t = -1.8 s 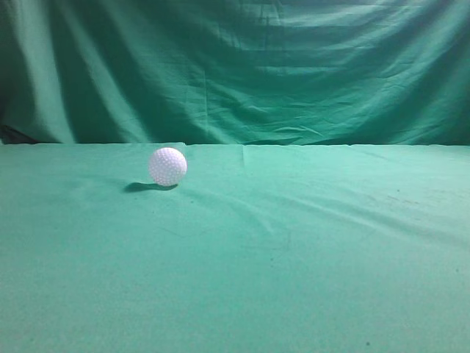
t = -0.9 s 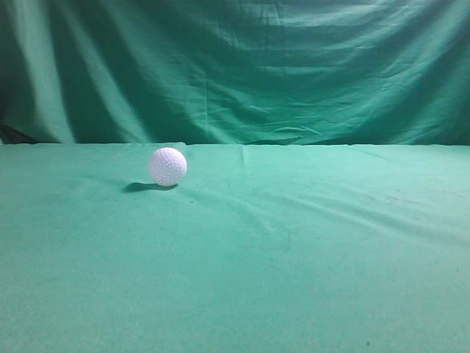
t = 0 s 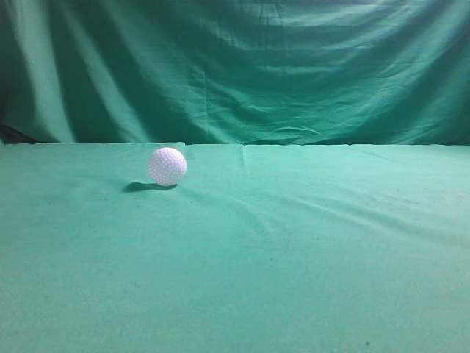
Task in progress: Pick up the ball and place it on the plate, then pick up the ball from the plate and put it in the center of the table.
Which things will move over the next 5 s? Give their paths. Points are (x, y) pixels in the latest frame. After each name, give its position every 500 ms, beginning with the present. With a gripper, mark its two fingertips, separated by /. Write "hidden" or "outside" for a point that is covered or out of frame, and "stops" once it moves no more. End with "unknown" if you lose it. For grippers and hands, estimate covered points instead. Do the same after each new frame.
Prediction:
white dimpled ball: (167, 167) (167, 167) (167, 167) (167, 167) (167, 167) (167, 167) (167, 167) (167, 167) (166, 166) (169, 102) hidden
left gripper: outside outside outside outside outside (102, 56)/(117, 48) (126, 120)/(179, 111) (137, 151)/(187, 145) (141, 170)/(183, 166) (154, 108)/(184, 101) outside

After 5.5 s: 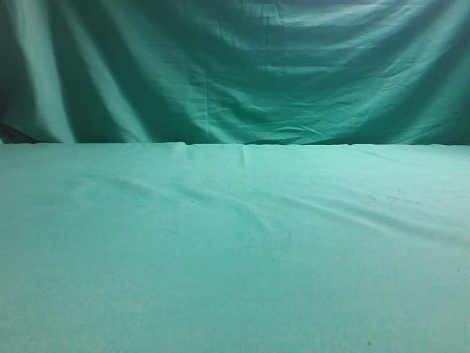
white dimpled ball: hidden hidden hidden hidden hidden (286, 209) (339, 203) (390, 198) (386, 197) (386, 197) (378, 191)
right gripper: outside outside outside outside outside outside outside outside outside (391, 148)/(460, 135) (365, 184)/(422, 173)

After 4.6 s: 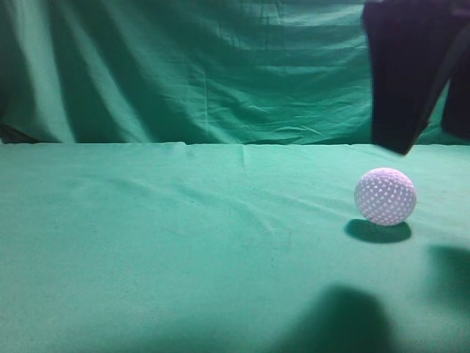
white dimpled ball: (386, 197) (377, 190) (299, 95) (218, 121) (176, 155) (168, 164) stops
right gripper: (391, 148)/(460, 135) (361, 189)/(417, 178) (276, 108)/(322, 107) (200, 133)/(239, 132) (157, 168)/(198, 165) (145, 90)/(178, 92) outside outside outside outside outside

